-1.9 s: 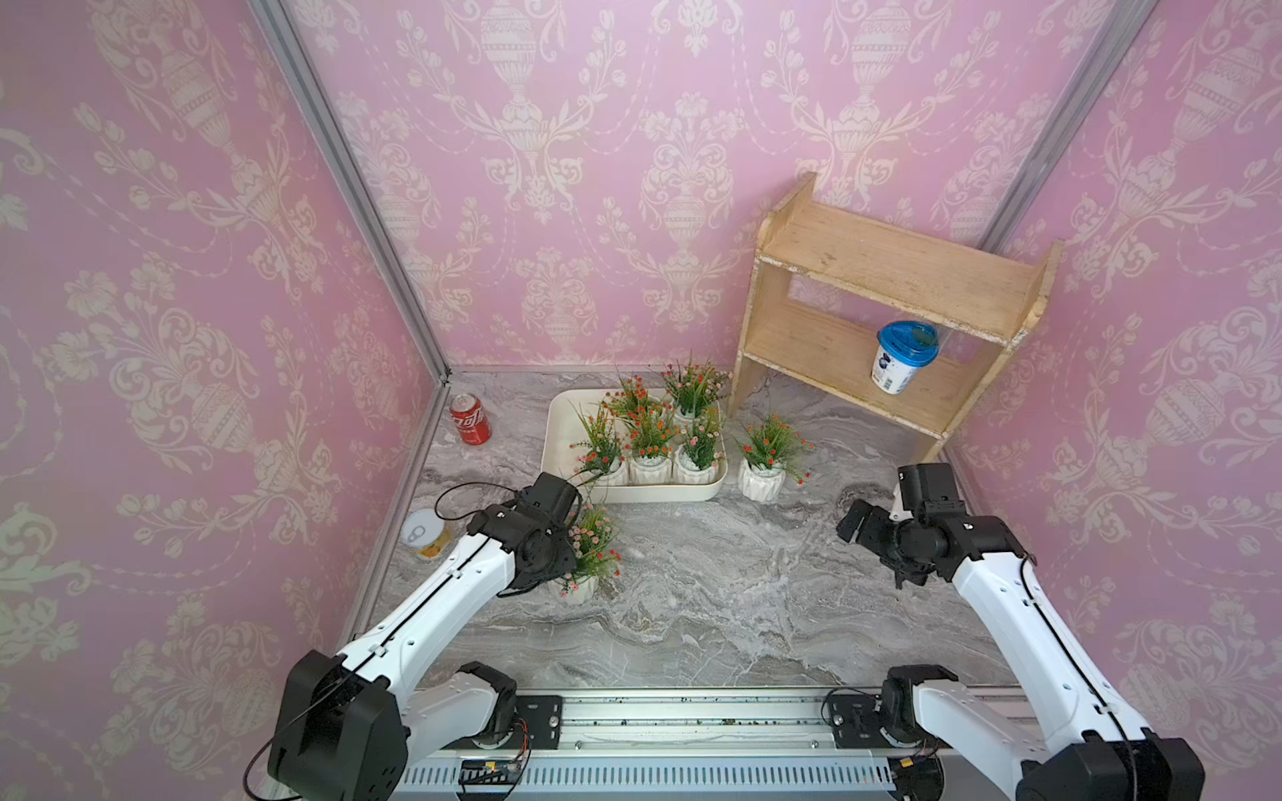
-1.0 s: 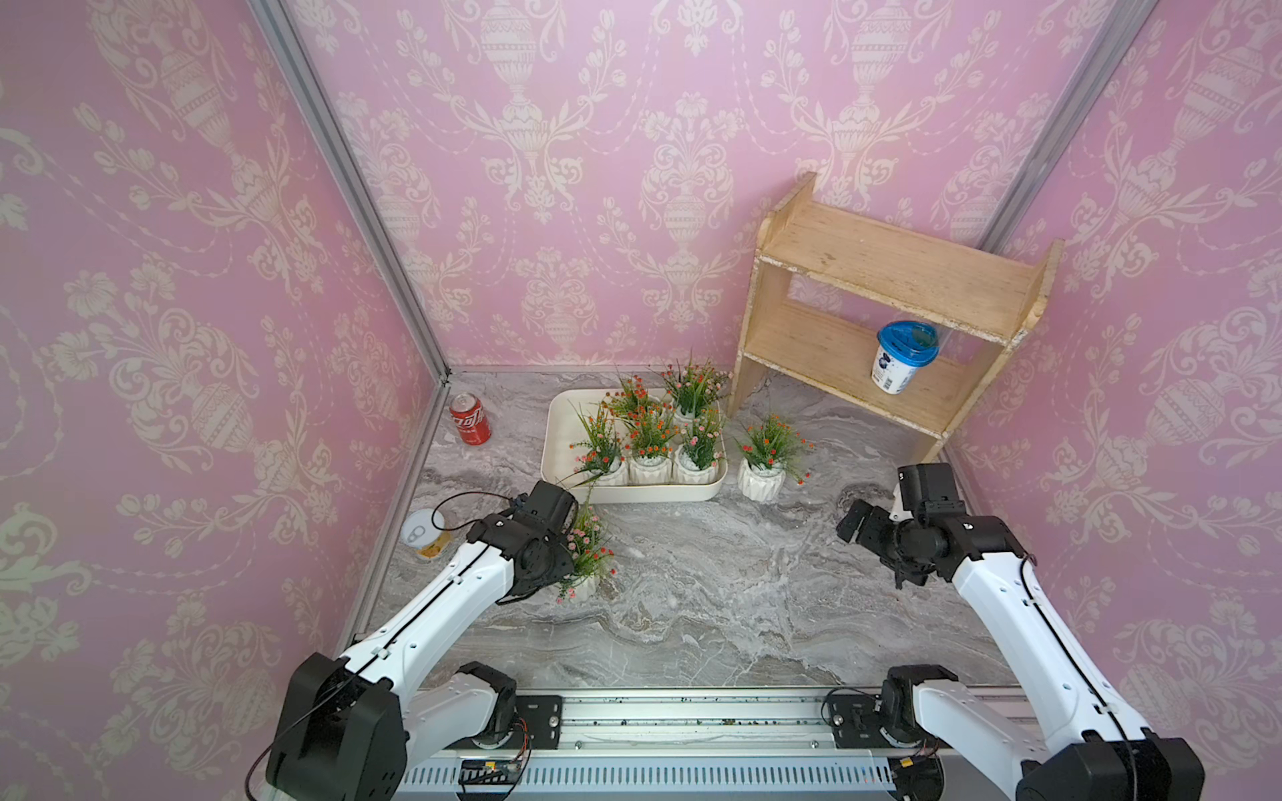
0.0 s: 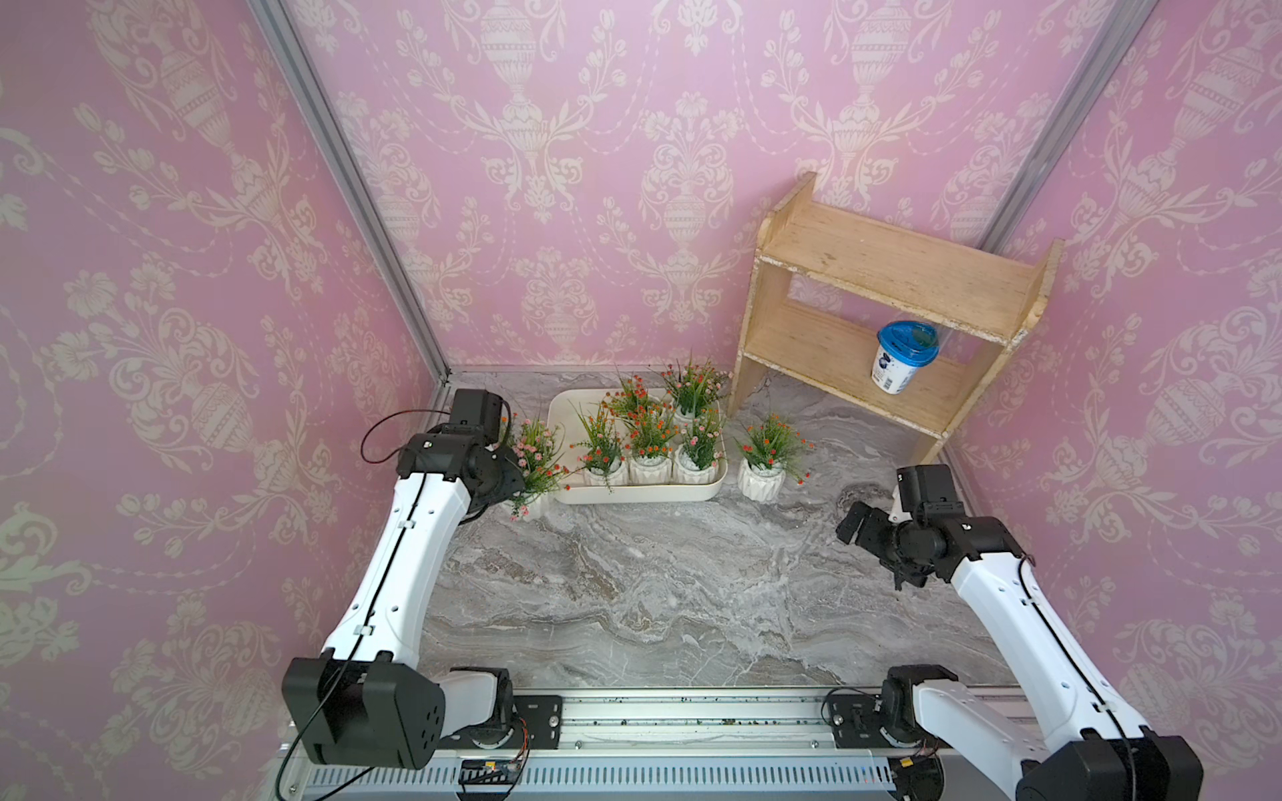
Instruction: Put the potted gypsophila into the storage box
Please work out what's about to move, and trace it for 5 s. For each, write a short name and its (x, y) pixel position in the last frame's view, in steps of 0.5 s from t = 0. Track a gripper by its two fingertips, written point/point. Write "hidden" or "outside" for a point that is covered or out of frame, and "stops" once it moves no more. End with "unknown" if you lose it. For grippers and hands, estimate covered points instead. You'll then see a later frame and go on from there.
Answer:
gypsophila in white pot: (533, 473) (543, 410) (560, 389) (583, 397) (605, 405) (609, 409) (607, 410) (602, 406) stops
robot's left gripper: (496, 490)/(501, 488) (506, 410)/(511, 408) (544, 398)/(548, 396) (570, 404)/(574, 403) (579, 413)/(583, 412) (582, 419)/(586, 419) (577, 419)/(595, 415) (546, 409)/(586, 397) (495, 428)/(546, 406) (496, 489)/(546, 465) (518, 520)/(564, 492)
robot's right gripper: (839, 529)/(887, 559) (838, 528)/(887, 558) (831, 516)/(878, 545) (829, 515)/(876, 544) (827, 514)/(873, 542) (826, 515)/(871, 543) (825, 515)/(871, 543) (827, 510)/(873, 539) (820, 492)/(863, 521) (815, 481)/(852, 508) (792, 464)/(823, 486)

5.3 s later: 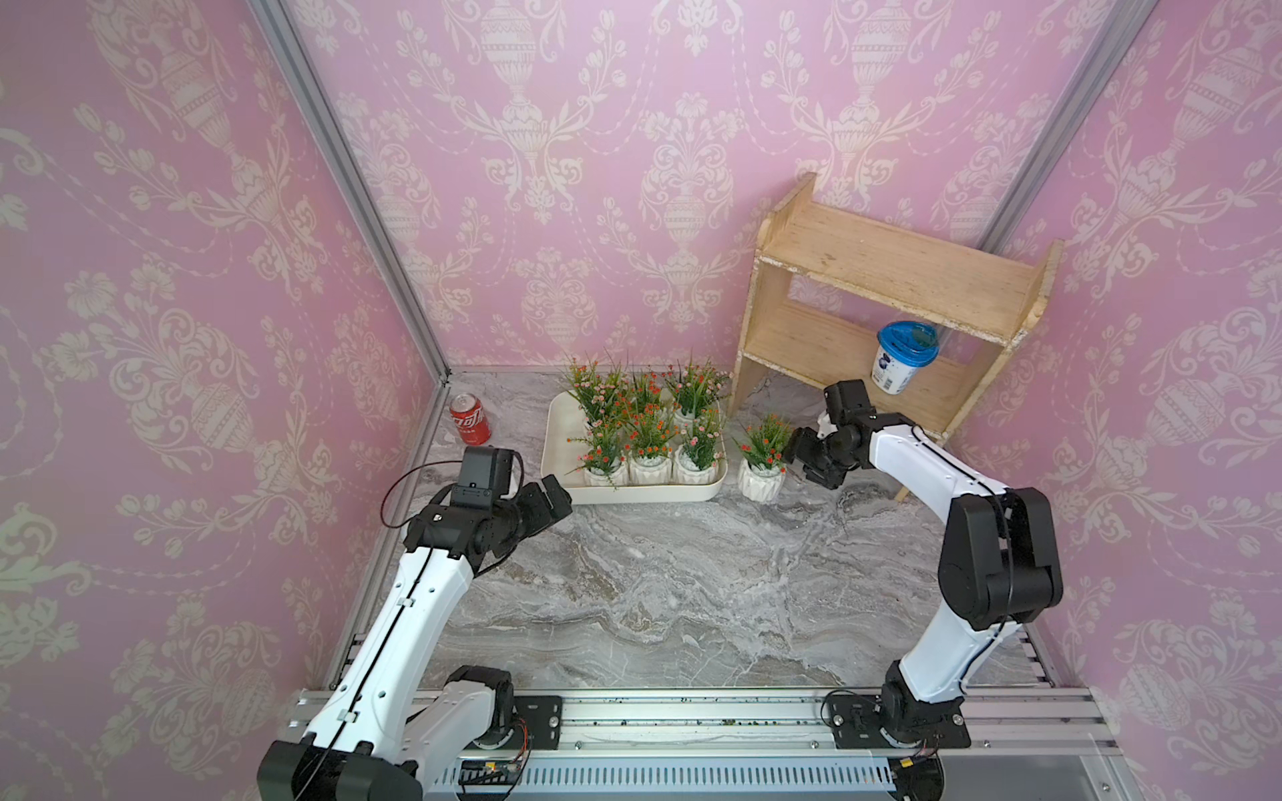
gypsophila in white pot: (765, 463) (765, 463) (764, 466) (763, 469) (757, 481) (719, 523) (657, 545) (634, 541) stops
robot's left gripper: (524, 527)/(570, 499) (533, 529)/(578, 502) (536, 533)/(581, 506) (536, 533)/(581, 506) (534, 536)/(580, 509) (536, 541)/(583, 515) (549, 558)/(597, 534) (563, 561)/(608, 539) (570, 561)/(611, 541) (585, 561)/(614, 549) (599, 556)/(614, 550)
robot's right gripper: (780, 457)/(806, 475) (779, 466)/(793, 473) (784, 468)/(788, 469) (782, 473)/(786, 474) (777, 484)/(781, 485) (741, 523)/(745, 523) (674, 544)/(678, 543) (651, 541)/(654, 540) (639, 542)/(655, 539) (640, 536)/(660, 532) (676, 522)/(697, 520)

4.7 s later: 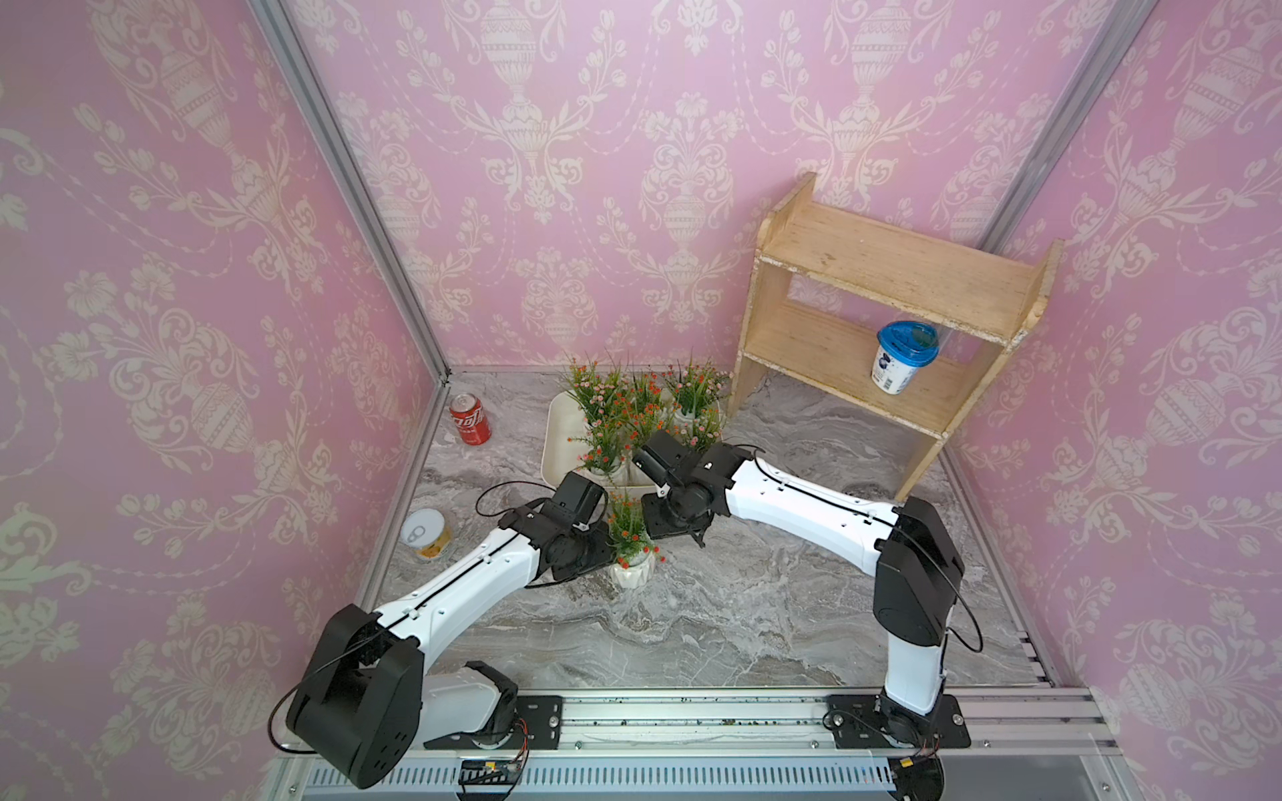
gypsophila in white pot: (631, 545) (631, 545) (628, 541) (616, 541) (577, 532) (541, 499) (539, 454) (554, 425) (567, 409) stops
robot's left gripper: (590, 563)/(615, 553) (603, 554)/(614, 550) (604, 547)/(610, 545) (593, 553)/(598, 552) (549, 544)/(554, 542) (507, 514)/(512, 511) (514, 459)/(519, 457) (530, 432)/(534, 430) (542, 424)/(546, 422) stops
robot's right gripper: (648, 529)/(669, 525) (696, 520)/(717, 519) (727, 523)/(748, 524) (730, 519)/(751, 521) (732, 516)/(753, 518) (740, 523)/(760, 525) (749, 523)/(770, 526) (757, 524)/(778, 527) stops

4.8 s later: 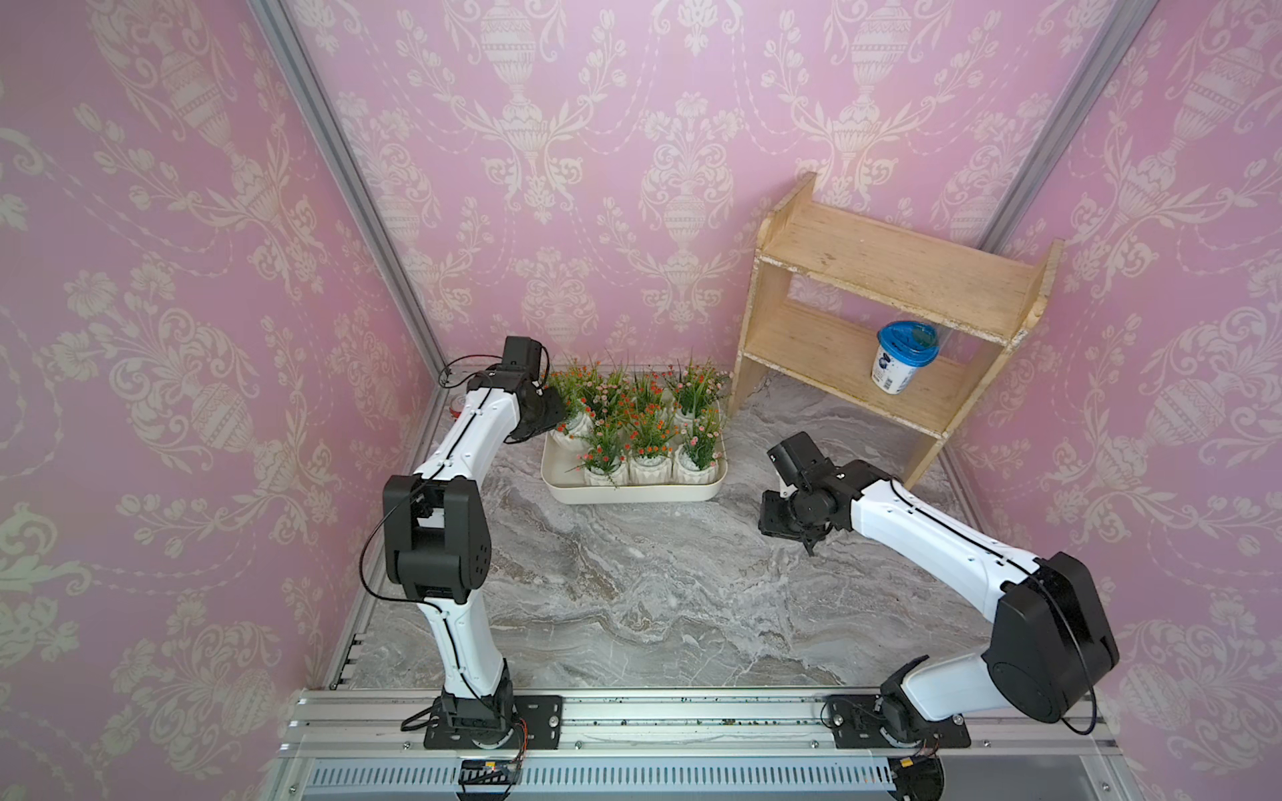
gypsophila in white pot: (573, 405) (570, 409) (567, 413) (569, 421) (571, 429) stops
robot's left gripper: (547, 423)/(552, 421) (544, 426)/(548, 425) (542, 429)/(546, 427) (549, 437)/(554, 436) (552, 442)/(556, 441) (548, 448)/(563, 443) (530, 448)/(551, 441) (493, 461)/(541, 441) (480, 461)/(529, 439) (481, 490)/(531, 480) (486, 490)/(535, 483)
robot's right gripper: (759, 525)/(780, 529) (759, 526)/(780, 530) (761, 529)/(781, 532) (761, 530)/(782, 534) (762, 530)/(782, 534) (761, 530)/(781, 534) (764, 528)/(785, 532) (772, 521)/(797, 527) (791, 485)/(843, 497) (845, 464)/(899, 479) (847, 470)/(899, 484)

